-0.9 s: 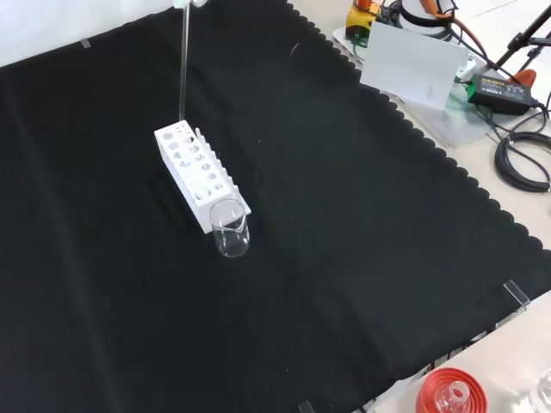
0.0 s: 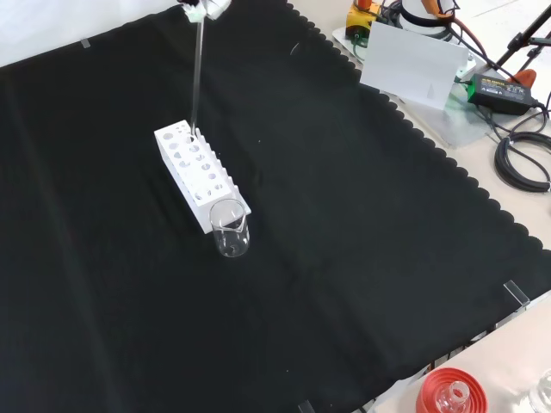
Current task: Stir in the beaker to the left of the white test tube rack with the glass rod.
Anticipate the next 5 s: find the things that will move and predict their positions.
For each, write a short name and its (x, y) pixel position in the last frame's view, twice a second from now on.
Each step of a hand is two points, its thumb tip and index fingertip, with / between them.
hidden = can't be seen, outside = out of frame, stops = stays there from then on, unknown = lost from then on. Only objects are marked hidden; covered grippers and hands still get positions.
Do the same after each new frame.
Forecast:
glass rod: (197, 76) (224, 102) (241, 125) (241, 141) (240, 154) (238, 163) (233, 167) (228, 172) (222, 176) (225, 182) (228, 188)
white five-fingered robot hand: (205, 13)/(196, 17) (232, 39)/(223, 44) (249, 62)/(240, 67) (247, 81)/(239, 86) (245, 97)/(236, 102) (241, 108)/(232, 113) (234, 114)/(226, 120) (227, 121)/(219, 126) (220, 128)/(212, 133) (223, 136)/(214, 141) (225, 144)/(216, 149)

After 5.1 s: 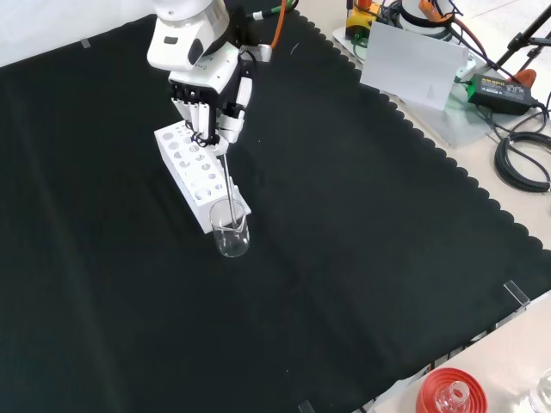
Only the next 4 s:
glass rod: (229, 189) (214, 188) (214, 176) (230, 188) (223, 191) (215, 194) (219, 196) (222, 199) (226, 202)
white five-fingered robot hand: (226, 145)/(217, 151) (209, 144)/(201, 149) (210, 132)/(201, 138) (226, 143)/(218, 148) (218, 146)/(210, 151) (210, 149)/(201, 154) (214, 152)/(205, 157) (218, 156)/(209, 161) (221, 159)/(213, 164)

